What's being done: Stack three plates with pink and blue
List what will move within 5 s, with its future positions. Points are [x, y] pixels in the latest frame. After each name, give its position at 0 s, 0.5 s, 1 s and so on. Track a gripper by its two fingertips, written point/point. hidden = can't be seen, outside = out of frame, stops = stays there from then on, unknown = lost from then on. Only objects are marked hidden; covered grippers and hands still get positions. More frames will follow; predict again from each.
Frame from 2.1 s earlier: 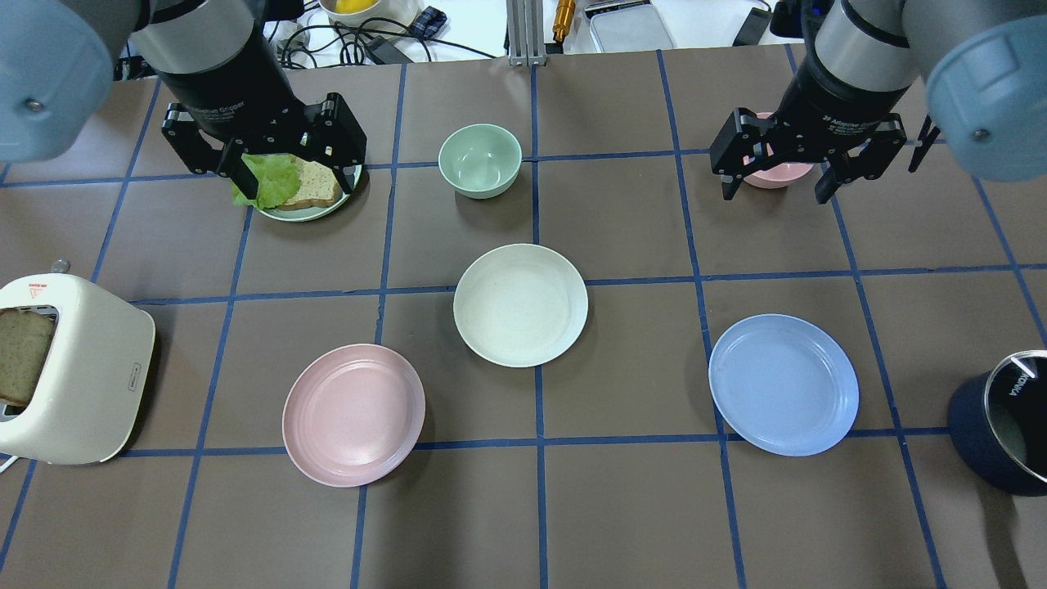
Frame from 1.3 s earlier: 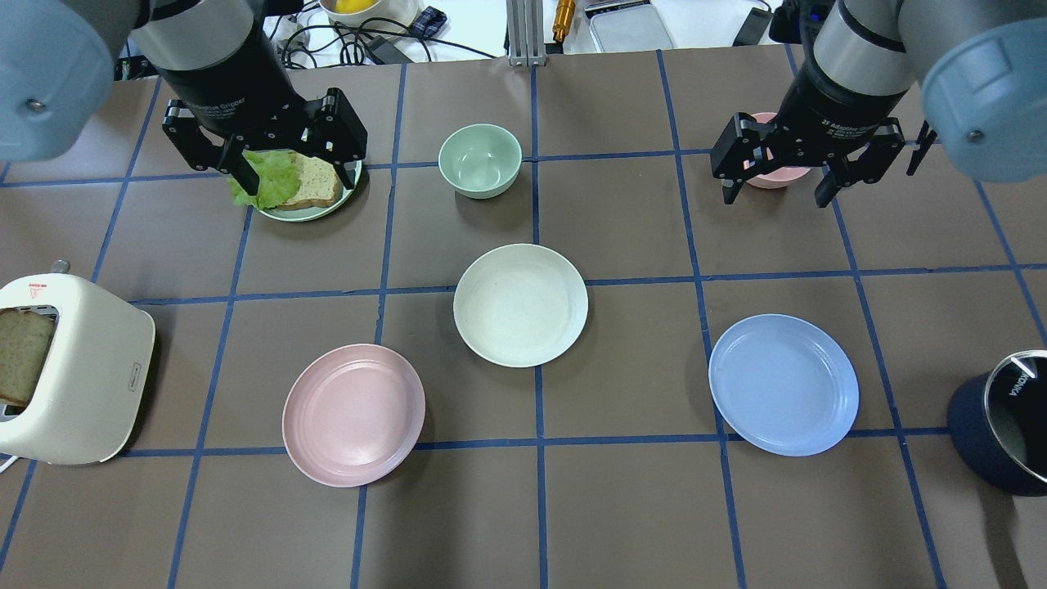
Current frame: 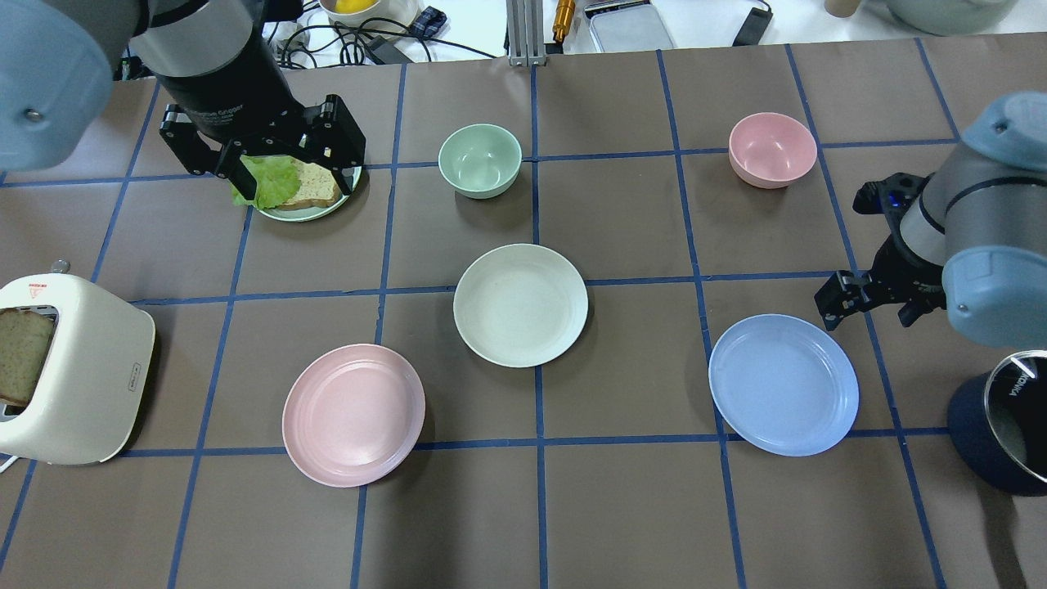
pink plate: [353, 416] [353, 416] [353, 416] [353, 416] [353, 416] [354, 417] [356, 407] [402, 369] [454, 329] [505, 290] [515, 301]
blue plate: [784, 384] [784, 384] [784, 385] [782, 395] [791, 371] [802, 339] [812, 298] [812, 279] [810, 262] [808, 245] [808, 242]
robot's left gripper: [256, 193]/[345, 188] [261, 212]/[348, 208] [309, 300]/[386, 297] [360, 371]/[426, 370] [385, 413]/[445, 414] [403, 428]/[440, 429] [421, 407]/[427, 407] [420, 336]/[423, 336] [476, 276]/[479, 276] [561, 261]/[564, 261] [577, 284]/[580, 284]
robot's right gripper: [828, 323]/[898, 320] [825, 382]/[889, 380] [831, 405]/[882, 404] [841, 402]/[849, 402] [850, 379]/[856, 379] [870, 331]/[874, 331] [884, 286]/[888, 286] [882, 255]/[886, 255] [883, 231]/[887, 231] stops

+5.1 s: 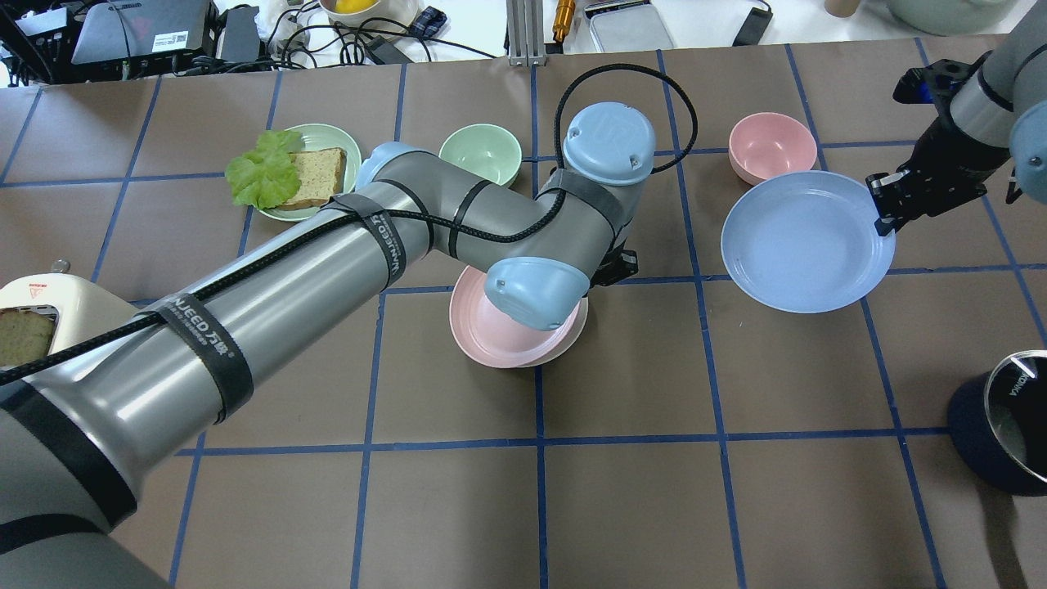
blue plate: [808, 242] [808, 239] [804, 239] [748, 239] [661, 255] [603, 269] [584, 280] [571, 284] [550, 287] [530, 289] [527, 292]
robot's left gripper: [576, 289]/[579, 289] [565, 292]/[588, 291] [521, 244]/[585, 241] [402, 216]/[478, 217] [292, 214]/[380, 216] [270, 216]/[358, 217] stops
robot's right gripper: [881, 230]/[884, 230] [882, 228]/[885, 228] [878, 227]/[881, 227] [826, 231]/[830, 231] [728, 249]/[732, 249] [672, 272]/[675, 272] [652, 279]/[656, 279] [639, 289]/[642, 289] [600, 289]/[603, 290] [593, 295]/[596, 296] [591, 295]/[595, 296]

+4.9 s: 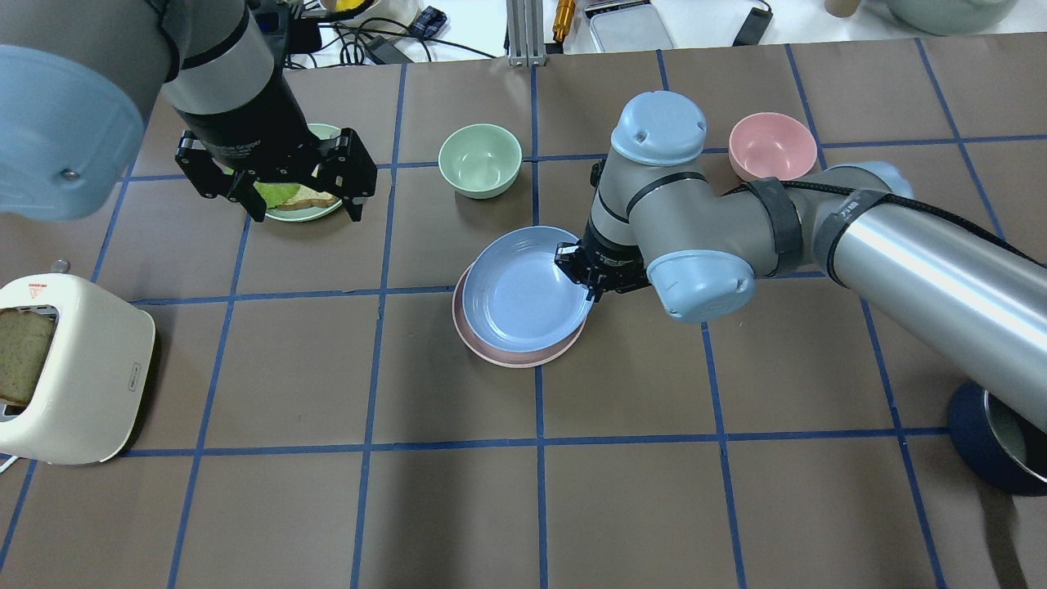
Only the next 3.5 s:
robot's right gripper: [592, 295]/[595, 296] [591, 289]/[600, 291] [621, 233]/[669, 241] [709, 168]/[775, 165] [740, 161]/[823, 155] [746, 187]/[834, 179] [738, 184]/[825, 177] [740, 180]/[827, 172]

